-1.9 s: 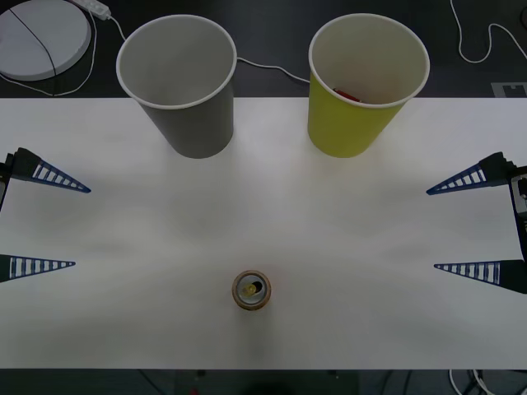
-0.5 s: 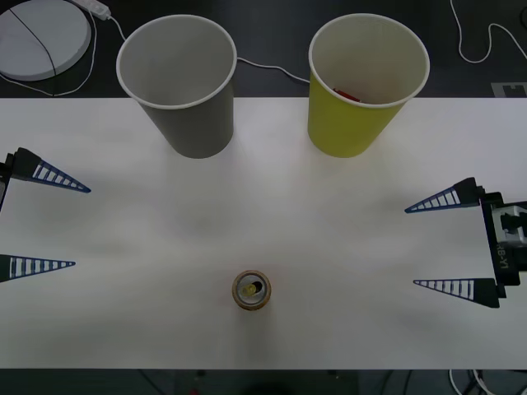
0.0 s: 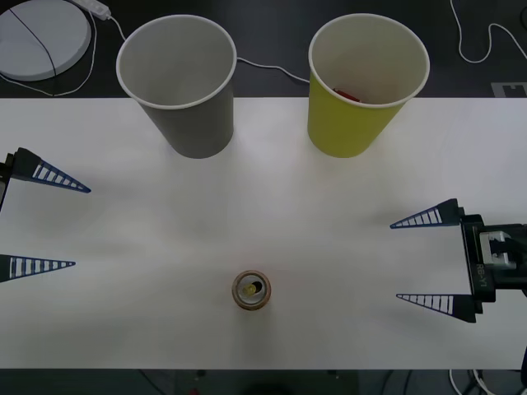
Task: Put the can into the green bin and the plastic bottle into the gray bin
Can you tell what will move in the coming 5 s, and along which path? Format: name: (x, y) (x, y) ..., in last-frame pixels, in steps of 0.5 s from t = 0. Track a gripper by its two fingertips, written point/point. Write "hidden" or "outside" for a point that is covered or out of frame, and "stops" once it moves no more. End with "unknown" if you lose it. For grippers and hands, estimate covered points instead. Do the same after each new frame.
orange and red Coca-Cola can: (251, 290) (251, 290) (251, 290) (251, 290) (251, 290) (251, 290) (251, 290) (251, 290) (252, 291) (261, 286) (278, 271)
robot's right gripper: (398, 296)/(391, 231) (377, 305)/(371, 242) (350, 312)/(346, 251) (316, 313)/(315, 255) (286, 320)/(288, 263) (265, 325)/(269, 267) (244, 326)/(252, 268) (229, 323)/(240, 267) (230, 307)/(235, 281) (238, 295)/(240, 281) (260, 281)/(261, 267)

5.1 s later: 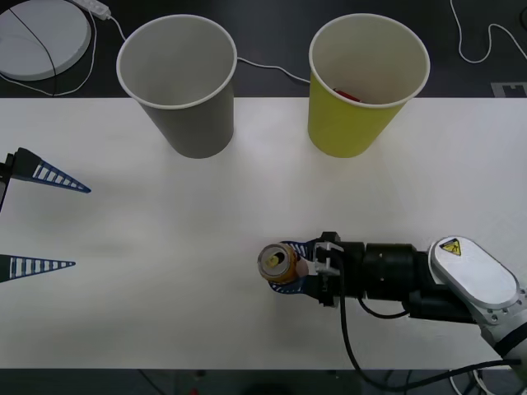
orange and red Coca-Cola can: (284, 266) (311, 249) (357, 225) (393, 182) (421, 128) (438, 74) (410, 38) (391, 24) (388, 21) hidden hidden
robot's right gripper: (267, 275)/(268, 261) (294, 261)/(296, 247) (339, 238)/(342, 225) (389, 207)/(395, 196) (422, 152)/(430, 141) (414, 90)/(422, 79) (386, 55)/(394, 46) (374, 41)/(382, 31) (364, 48)/(388, 16) (372, 49)/(400, 6) (394, 63)/(405, 16)

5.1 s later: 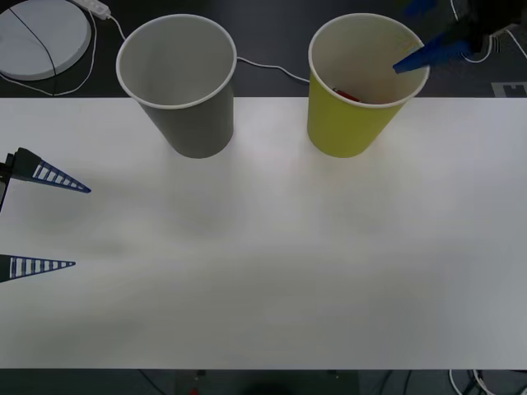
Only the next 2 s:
robot's right gripper: (398, 68)/(407, 19) (417, 123)/(416, 63) (424, 191)/(418, 122) (441, 238)/(432, 167) (439, 260)/(432, 191)

